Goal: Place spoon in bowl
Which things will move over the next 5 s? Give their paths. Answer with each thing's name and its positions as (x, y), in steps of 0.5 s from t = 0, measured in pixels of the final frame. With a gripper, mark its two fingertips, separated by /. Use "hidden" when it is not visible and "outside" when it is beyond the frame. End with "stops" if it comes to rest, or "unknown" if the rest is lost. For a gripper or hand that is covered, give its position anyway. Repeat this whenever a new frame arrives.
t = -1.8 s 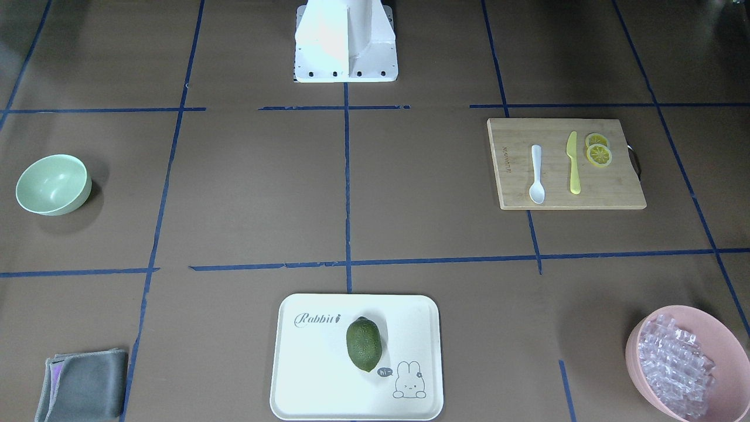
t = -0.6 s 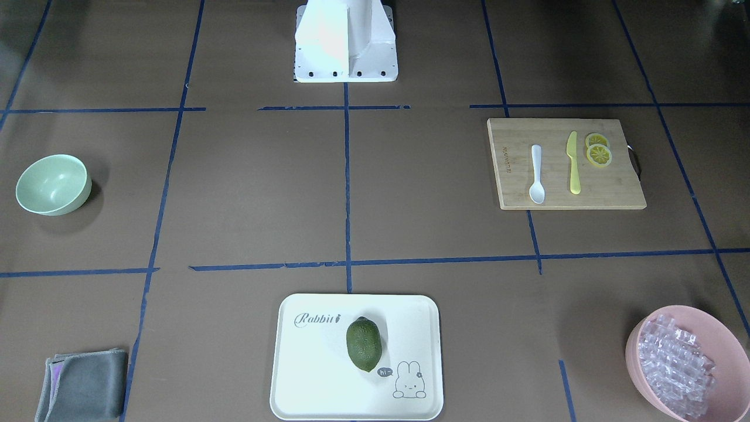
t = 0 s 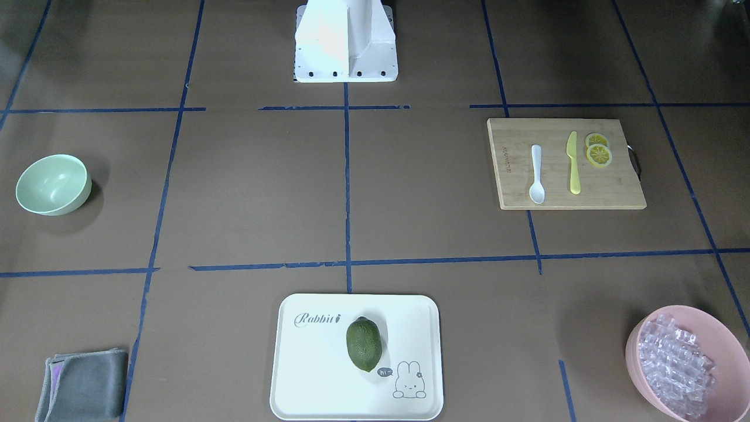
mint green bowl: (53, 185) (53, 185) (53, 185) (53, 185) (53, 182) (53, 180) (62, 157) (138, 146) (261, 150) (344, 156) (345, 162)
robot's right gripper: outside outside outside (33, 183)/outside (43, 184)/(5, 185) (33, 186)/(25, 186) (29, 162)/(27, 163) (130, 152)/(128, 153) (272, 154)/(270, 154) (323, 161)/(321, 161) (322, 167)/(320, 167)

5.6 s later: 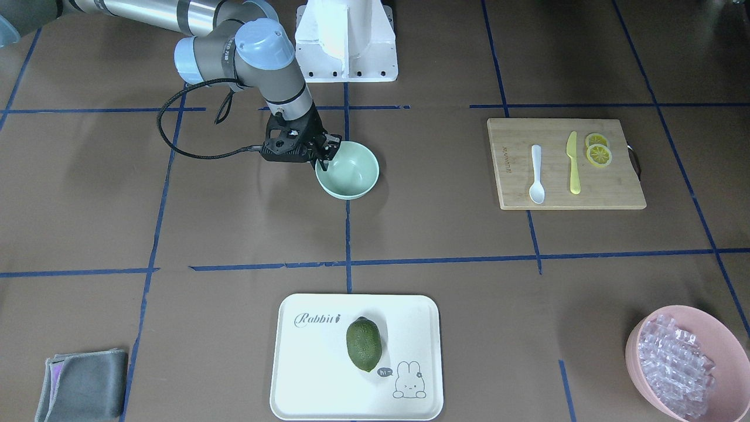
robot's left gripper: outside outside outside/(740, 126) (658, 133)/(615, 129) (607, 148)/(566, 148) (563, 168)/(525, 167) (558, 173)/(521, 173) (554, 172)/(518, 172) (551, 172)/(516, 171) (547, 171)/(521, 171) (542, 172)/(526, 172)
robot's right gripper: (325, 169)/(319, 168) (341, 164)/(308, 162) (282, 169)/(235, 166) (149, 192)/(91, 199) (33, 181)/outside outside outside stops

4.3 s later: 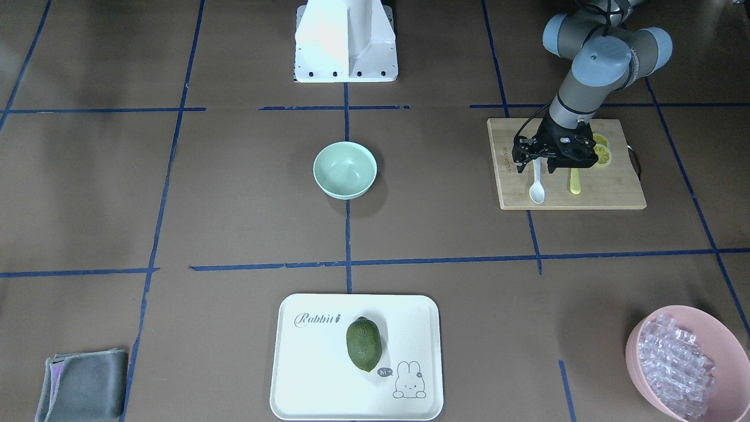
white plastic spoon: (537, 176) (537, 176) (537, 176) (538, 176) (510, 160) (462, 142) (371, 129) (360, 141) (349, 153) (342, 161) (342, 161)
robot's left gripper: (549, 171)/(518, 171) (543, 172)/(525, 172) (542, 172)/(527, 172) (538, 172)/(530, 171) (530, 153)/(523, 153) (459, 133)/(451, 133) (367, 123)/(359, 123) (340, 137)/(332, 138) (347, 139)/(328, 141) (381, 129)/(339, 132) (500, 129)/(454, 127)

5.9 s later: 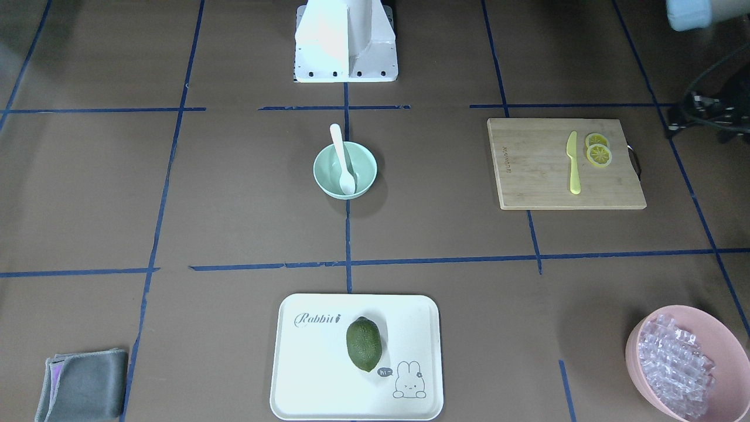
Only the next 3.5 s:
robot's left gripper: (712, 139)/(662, 136) outside/(739, 150) outside outside outside stops

